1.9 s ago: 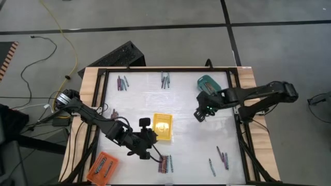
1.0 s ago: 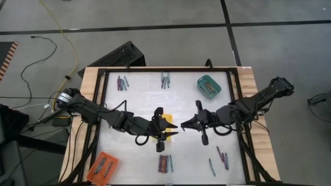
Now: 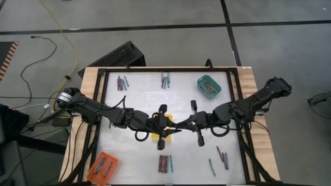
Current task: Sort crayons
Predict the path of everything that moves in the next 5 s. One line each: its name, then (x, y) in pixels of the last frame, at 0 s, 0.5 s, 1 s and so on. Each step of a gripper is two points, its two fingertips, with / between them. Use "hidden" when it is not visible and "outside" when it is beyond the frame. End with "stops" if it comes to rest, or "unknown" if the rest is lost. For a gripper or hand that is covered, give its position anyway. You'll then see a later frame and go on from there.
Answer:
blue crayon: (176, 128) hidden hidden hidden hidden hidden hidden hidden (108, 164) stops
left gripper: (179, 126)/(182, 131) (164, 134)/(165, 137) (148, 142)/(148, 144) (120, 157)/(119, 159) (104, 166)/(104, 167) (105, 165)/(104, 168) (114, 162)/(112, 168) (131, 148)/(130, 153) (141, 140)/(139, 146) (143, 139)/(141, 145) (144, 137)/(143, 143)
right gripper: (175, 125)/(175, 127) (177, 122)/(177, 127) (179, 119)/(180, 128) (182, 119)/(182, 128) (184, 121)/(184, 129) (195, 133)/(194, 141) (201, 150)/(201, 158) (209, 163)/(208, 171) (210, 166)/(214, 169) (210, 167)/(214, 168) (210, 166)/(212, 167)

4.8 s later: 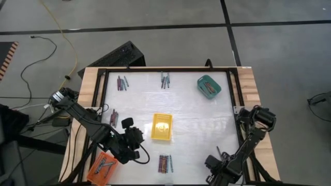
blue crayon: hidden hidden (201, 150) (196, 143) (185, 134) (175, 127) (167, 130) (161, 131) stops
left gripper: (144, 139)/(142, 145) (145, 134)/(146, 140) (148, 134)/(149, 140) (155, 135)/(156, 142) (160, 133)/(162, 140) (163, 129)/(164, 135) (164, 127)/(164, 135) (164, 128)/(164, 136) (164, 129)/(164, 137) (164, 131)/(164, 135) (165, 131)/(165, 134)
right gripper: (211, 167)/(213, 168) (209, 164)/(210, 165) (205, 156)/(205, 157) (198, 144)/(197, 146) (189, 134)/(188, 136) (178, 126)/(177, 129) (170, 129)/(169, 131) (165, 130)/(164, 132) stops

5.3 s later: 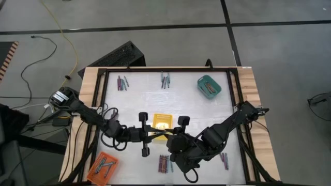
blue crayon: (161, 133) (148, 147) (133, 149) hidden hidden hidden hidden hidden (106, 168) stops
left gripper: (165, 131)/(165, 133) (154, 142)/(154, 145) (129, 152)/(130, 154) (108, 165)/(108, 167) (107, 165)/(106, 169) (108, 165)/(108, 170) (118, 159)/(118, 166) (133, 146)/(135, 154) (143, 139)/(144, 147) (147, 137)/(148, 145) (147, 136)/(148, 145)
right gripper: (165, 129)/(164, 135) (177, 123)/(175, 128) (179, 125)/(177, 130) (180, 127)/(179, 132) (182, 128)/(180, 133) (188, 132)/(186, 137) (202, 139)/(198, 143) (218, 144)/(213, 148) (228, 152)/(223, 155) (229, 159)/(225, 161) (228, 160)/(225, 161)

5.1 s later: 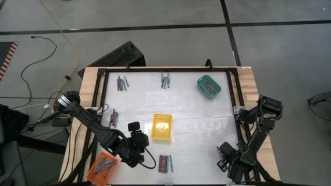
teal crayon: hidden hidden hidden hidden (172, 134) (171, 135) (170, 137) (166, 138) (158, 141) (149, 143) hidden
left gripper: (147, 136)/(148, 145) (155, 137)/(156, 146) (164, 140)/(164, 149) (171, 141)/(171, 150) (173, 138)/(174, 147) (173, 132)/(172, 141) (174, 134)/(173, 139) (169, 138)/(168, 140) (160, 140)/(160, 142) (140, 147)/(139, 149) (119, 160)/(118, 162)
right gripper: (228, 160)/(226, 161) (222, 151)/(220, 152) (206, 140)/(206, 143) (181, 134)/(181, 136) (171, 133)/(171, 135) (171, 134)/(171, 136) (170, 136)/(170, 138) (172, 134)/(171, 138) (175, 131)/(174, 137) (179, 132)/(179, 138) (178, 143)/(179, 149)

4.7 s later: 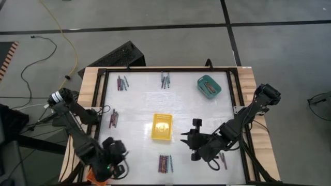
left gripper: (129, 152)/(128, 154) (112, 165)/(111, 167) (108, 167)/(108, 169) (109, 167)/(108, 170) (110, 165)/(109, 172) (115, 162)/(116, 170) (118, 160)/(120, 168) (122, 158)/(125, 166) (126, 154)/(129, 162) (134, 148)/(136, 155) (142, 143)/(144, 151)
right gripper: (180, 134)/(180, 140) (176, 149)/(178, 156) (175, 156)/(176, 162) (173, 159)/(175, 164) (171, 161)/(175, 164) (170, 162)/(174, 164) (170, 163)/(173, 164) (170, 163)/(172, 164) (171, 162)/(173, 163) (171, 160)/(173, 162) (168, 160)/(169, 162)

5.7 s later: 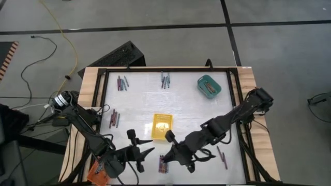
light blue crayon: (164, 160) (160, 159) (158, 158) (156, 156) (149, 156) (124, 157) (110, 163) (109, 164) (109, 166) stops
left gripper: (153, 141)/(155, 148) (159, 146)/(159, 154) (161, 151)/(160, 157) (159, 153)/(158, 156) (152, 152)/(152, 155) (125, 156)/(125, 159) (110, 162)/(110, 165) (108, 163)/(108, 167) (113, 152)/(112, 156) (118, 139)/(117, 145) (122, 131)/(119, 137)
right gripper: (162, 159)/(163, 162) (158, 160)/(159, 162) (156, 158)/(157, 161) (155, 153)/(157, 157) (156, 146)/(158, 151) (163, 141)/(165, 147) (167, 142)/(169, 148) (168, 143)/(170, 148) (168, 143)/(171, 148) stops

